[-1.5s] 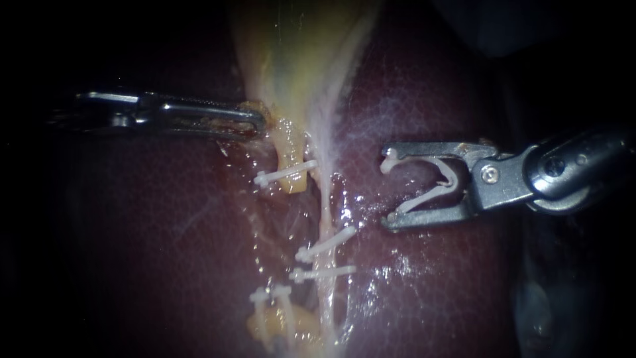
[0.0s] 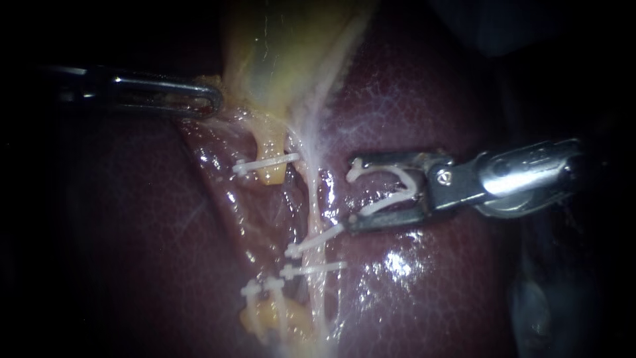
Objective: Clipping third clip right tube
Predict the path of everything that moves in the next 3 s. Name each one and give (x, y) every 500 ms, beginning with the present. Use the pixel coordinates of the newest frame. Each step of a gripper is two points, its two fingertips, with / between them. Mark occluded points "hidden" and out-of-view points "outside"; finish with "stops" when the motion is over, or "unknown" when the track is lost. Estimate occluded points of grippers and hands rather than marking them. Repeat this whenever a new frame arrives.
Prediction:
white surgical clip: (385, 188) (359, 192) (329, 202) (307, 207) (299, 204) (301, 185) (303, 179)
right gripper: (350, 161)/(347, 226) (328, 169)/(321, 227) (300, 183)/(293, 234) (278, 191)/(273, 236) (270, 189)/(267, 228) (268, 170)/(267, 206) (265, 174)/(264, 191)

